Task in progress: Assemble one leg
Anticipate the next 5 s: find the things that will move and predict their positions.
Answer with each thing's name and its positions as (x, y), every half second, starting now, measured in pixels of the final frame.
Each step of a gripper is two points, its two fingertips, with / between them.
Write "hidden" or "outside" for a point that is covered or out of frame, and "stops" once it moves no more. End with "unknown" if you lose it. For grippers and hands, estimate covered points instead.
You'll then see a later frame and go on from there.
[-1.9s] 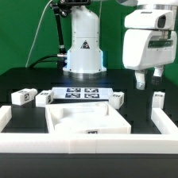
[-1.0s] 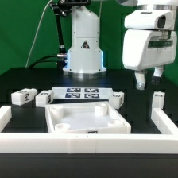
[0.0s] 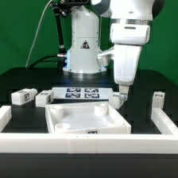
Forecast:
white square tabletop: (86, 120) (86, 120) (86, 120) (86, 120) (83, 121) (83, 121) (98, 121) (118, 121) (127, 122) stops
gripper: (123, 99)/(124, 92) (103, 101)/(99, 94) (84, 110)/(80, 101) (84, 116)/(80, 106) (82, 112)/(82, 110) (82, 112)/(82, 111) (93, 112)/(93, 111) (123, 112)/(122, 111) (124, 114)/(123, 113) (124, 114)/(123, 112) (126, 118)/(121, 108)

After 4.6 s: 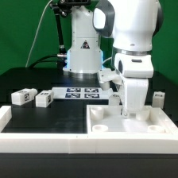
gripper: (124, 115)/(123, 111) (126, 119)/(121, 108) (127, 112)/(124, 102) (133, 90)/(131, 83) (129, 90)/(134, 84) (136, 88)/(153, 85) (137, 88)/(160, 87) (146, 87)/(170, 90) (147, 88)/(170, 91) (146, 89)/(170, 91) (145, 87)/(168, 90)

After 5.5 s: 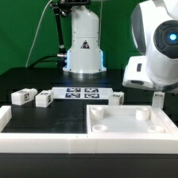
white table leg with markers: (158, 100) (158, 100) (158, 100) (156, 95) (152, 84) (149, 79) (146, 74) (149, 75) (157, 74) (158, 75) (156, 79)
gripper: (148, 92)/(171, 94) (147, 97)/(169, 100) (153, 98)/(163, 99) (153, 98)/(163, 99) (148, 76)/(159, 77) (151, 77)/(161, 78) (140, 73)/(151, 74) (142, 76)/(154, 75) (152, 75)/(164, 73) (153, 74)/(165, 73) (147, 79)/(160, 78)

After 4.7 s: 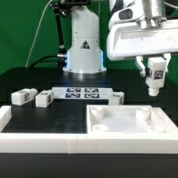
white table leg with markers: (156, 76) (157, 81) (158, 86) (158, 93) (157, 102) (157, 111) (158, 113) stops
gripper: (150, 75)/(162, 74) (148, 81)/(160, 80) (148, 81)/(160, 80) (151, 96)/(164, 95) (150, 104)/(163, 104) (149, 110)/(163, 109) (148, 113)/(162, 112) (140, 114)/(169, 112) (142, 103)/(172, 102) (143, 100)/(174, 98) (141, 101)/(172, 97)

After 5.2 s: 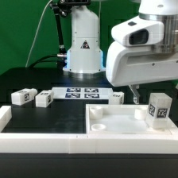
gripper: (142, 102)/(173, 98) (149, 102)/(166, 99) (150, 101)/(165, 100) (153, 101)/(168, 103) (158, 100)/(168, 105) (153, 99)/(175, 107) (147, 103)/outside (145, 105)/(176, 103) (153, 105)/(168, 104) (150, 104)/(165, 106) (151, 103)/(160, 107)

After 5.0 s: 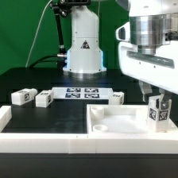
gripper: (151, 103)/(160, 107) (153, 102)/(159, 108) (146, 100)/(168, 110) (142, 103)/(174, 108) (143, 105)/(176, 105) (151, 106)/(167, 106) (151, 105)/(166, 107) (152, 104)/(163, 108) (155, 104)/(158, 109) (155, 103)/(159, 110) (150, 101)/(173, 111)

